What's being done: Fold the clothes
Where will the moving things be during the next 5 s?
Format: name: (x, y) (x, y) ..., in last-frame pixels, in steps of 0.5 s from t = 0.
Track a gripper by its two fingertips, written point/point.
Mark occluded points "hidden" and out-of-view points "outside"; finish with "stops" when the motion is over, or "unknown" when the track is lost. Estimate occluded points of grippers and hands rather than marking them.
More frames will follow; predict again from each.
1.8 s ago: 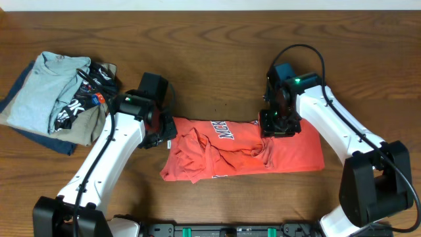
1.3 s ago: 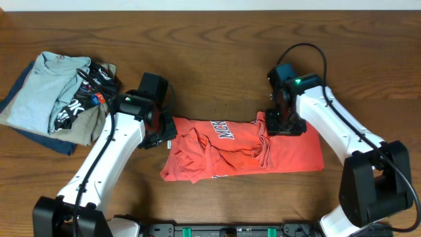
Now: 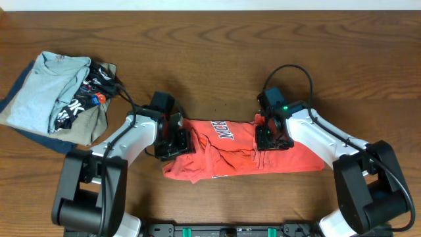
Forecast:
red printed T-shirt: (243, 148) (240, 147) (232, 143) (224, 139) (222, 138) (222, 138) (222, 138) (222, 138) (217, 134) (161, 99) (82, 65)
robot's left gripper: (181, 156)/(195, 152) (180, 154)/(181, 153) (135, 127)/(136, 126) (203, 118)/(204, 118) (221, 140)/(235, 144) (161, 102)/(184, 98) (180, 112)/(201, 110) (194, 126)/(212, 122) (207, 126)/(208, 126) (148, 87)/(149, 86) (41, 67)/(43, 66)
robot's right gripper: (258, 146)/(270, 146) (257, 147)/(274, 146) (278, 117)/(305, 119) (291, 118)/(319, 121) (289, 119)/(319, 122) (261, 120)/(285, 116) (244, 146)/(253, 143) (252, 159)/(260, 157) (252, 160)/(263, 157) (280, 146)/(293, 146) (284, 146)/(297, 146)

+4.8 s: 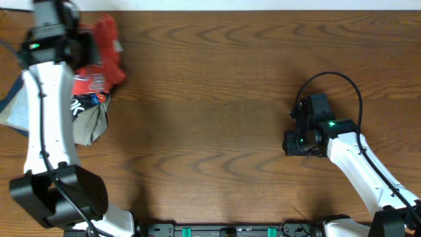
red printed T-shirt: (91, 58) (69, 75) (54, 86) stops
robot's left gripper: (77, 54)/(79, 53) (13, 93)/(21, 85) (19, 92)/(42, 67) (127, 78)/(158, 71) (131, 120)/(166, 118) (105, 146)/(144, 142) (87, 174)/(128, 173) stops
robot's right gripper: (284, 146)/(297, 146) (284, 147)/(297, 147) (276, 145)/(304, 145) (270, 125)/(298, 125) (293, 122)/(324, 126) (306, 130)/(342, 131) (305, 163)/(340, 164) (305, 166)/(340, 167) (307, 143)/(346, 137) (304, 130)/(343, 124) (304, 133)/(341, 130)

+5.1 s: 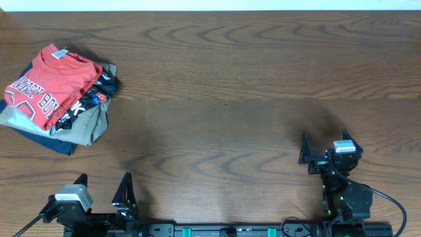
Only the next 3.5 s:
robot's left gripper: (87, 173)/(128, 172) (87, 173)/(128, 172) (87, 174)/(128, 172) (95, 167)/(132, 159) (96, 132)/(132, 125) (109, 136)/(143, 132) stops

